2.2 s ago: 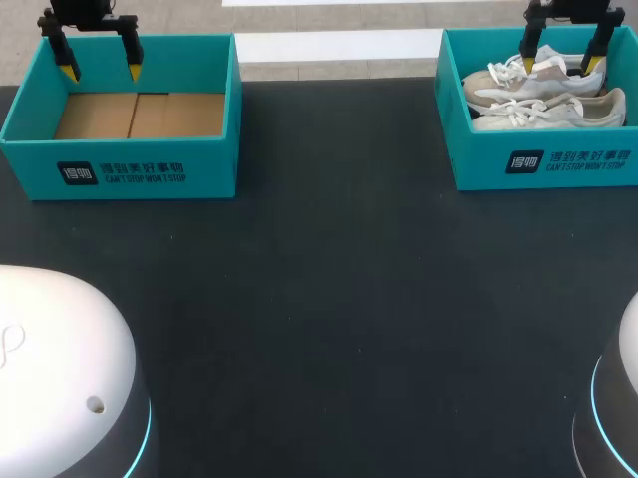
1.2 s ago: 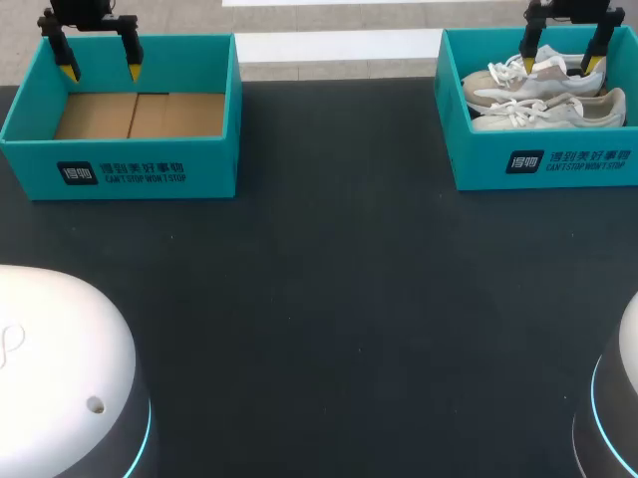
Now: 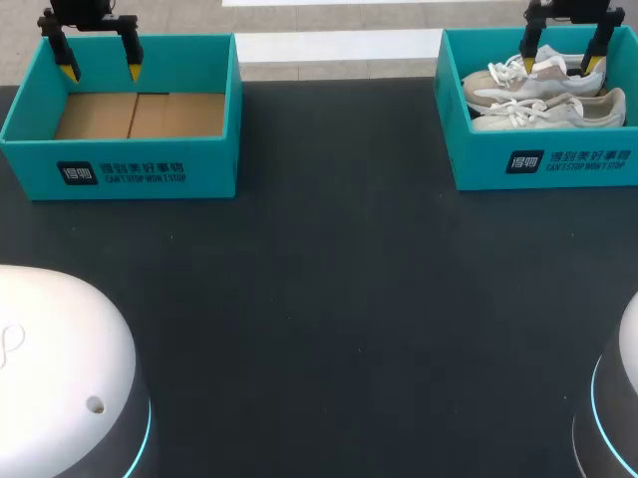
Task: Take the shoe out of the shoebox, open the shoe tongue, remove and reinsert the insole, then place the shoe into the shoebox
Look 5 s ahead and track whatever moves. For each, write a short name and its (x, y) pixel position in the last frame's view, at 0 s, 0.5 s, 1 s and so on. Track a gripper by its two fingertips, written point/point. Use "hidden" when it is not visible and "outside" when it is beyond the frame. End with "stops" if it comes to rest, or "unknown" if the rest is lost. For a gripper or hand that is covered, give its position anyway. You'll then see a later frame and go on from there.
robot's right gripper: (528, 78)/(579, 76) (534, 77)/(585, 74) (560, 76)/(613, 74) (575, 93)/(627, 84) (573, 95)/(625, 86) (585, 82)/(635, 77) (591, 98)/outside (593, 119)/outside (601, 123)/(634, 117) (612, 124)/(620, 122) (621, 113)/(627, 112)

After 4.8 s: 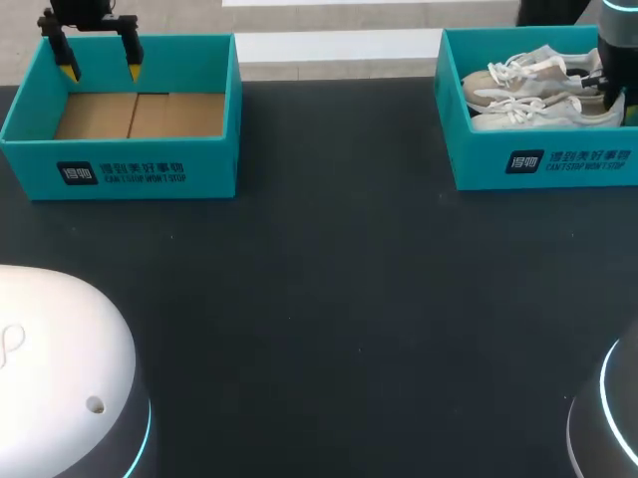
white sneaker: (548, 116) (555, 94) (557, 71) (550, 53) (536, 44) (487, 87) (427, 139) (387, 191) (347, 242) (323, 277) (323, 287)
robot's right gripper: (614, 120)/(620, 119) (636, 87)/outside outside outside (635, 33)/outside (591, 84)/(598, 83) (508, 140)/(515, 139) (465, 213)/(471, 212) (441, 260)/(448, 259) (410, 274)/(416, 273) (400, 274)/(432, 269)

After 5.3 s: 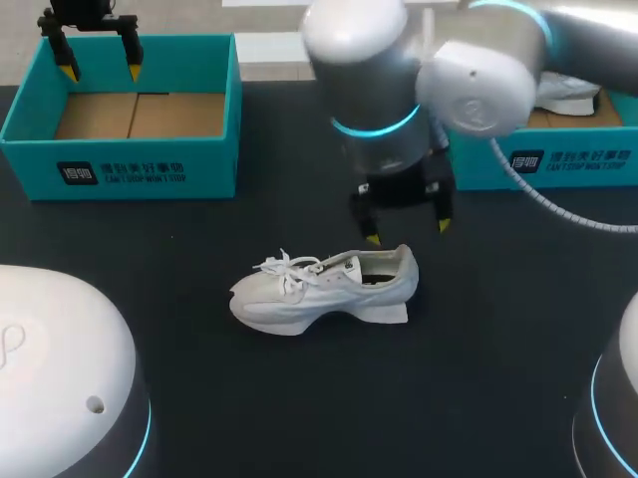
robot's right gripper: (382, 245)/(436, 233) (429, 232)/(478, 199) (464, 233)/(488, 185) (451, 244)/(459, 192) (457, 279)/(447, 231) (464, 274)/(446, 229) (461, 290)/(455, 244) (458, 299)/(453, 254) (457, 298)/(452, 253) (438, 301)/(433, 257) (405, 311)/(403, 268)

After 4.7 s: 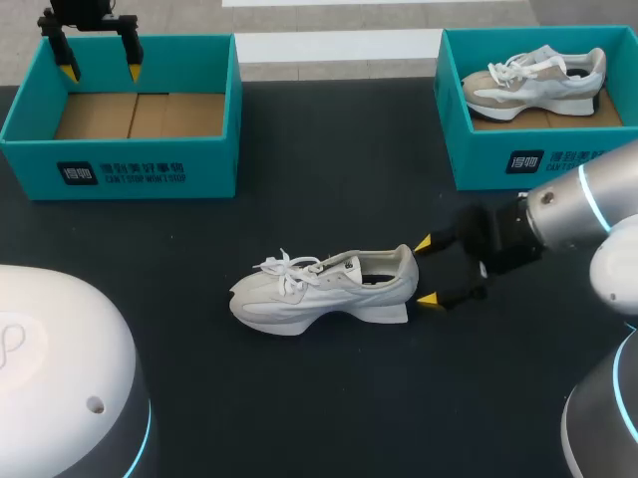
robot's left gripper: (82, 83)/(134, 82) (82, 83)/(134, 82) (82, 83)/(134, 82) (82, 83)/(134, 82) (119, 94)/(172, 94) (187, 144)/(242, 145) (190, 149)/(245, 150) (244, 199)/(302, 204) (297, 252)/(353, 253) (313, 269)/(366, 268) (305, 282)/(357, 284)
robot's right gripper: (422, 305)/(419, 260) (395, 314)/(393, 272) (379, 315)/(377, 279) stops

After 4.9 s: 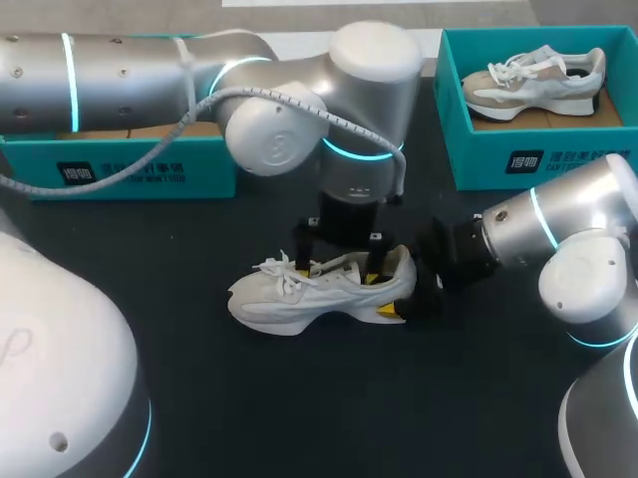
robot's left gripper: (309, 281)/(362, 283) (289, 271)/(340, 275) (300, 263)/(322, 264) (298, 280)/(301, 280) (261, 284)/(263, 283) (235, 313)/(263, 305) (237, 289)/(293, 281) (257, 227)/(313, 238) (308, 210)/(338, 233) (337, 226)/(338, 228) (341, 234)/(341, 235)

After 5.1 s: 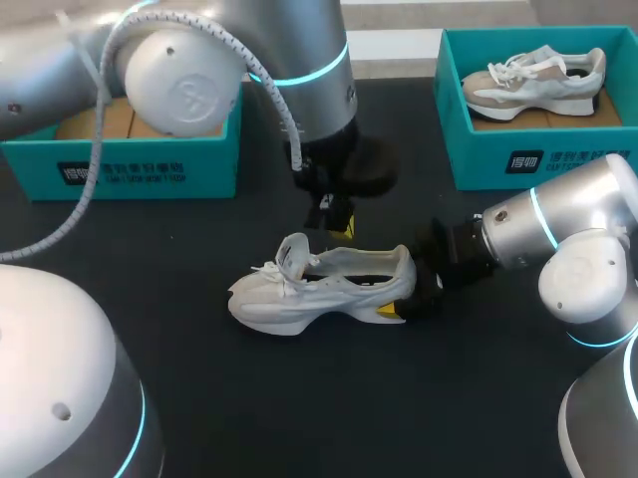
black and blue insole: (326, 295) (326, 295) (326, 295) (326, 295) (326, 295) (326, 295) (326, 295) (326, 295) (331, 286) (337, 276) (341, 269)
robot's left gripper: (345, 238)/(345, 239) (349, 260)/(349, 261) (359, 269)/(359, 270) (361, 278)/(360, 279) (352, 300)/(352, 300) (356, 292)/(350, 311) (352, 297)/(350, 307) (350, 297)/(350, 299) (336, 276)/(336, 277) (345, 258)/(345, 259) (370, 252)/(368, 263)

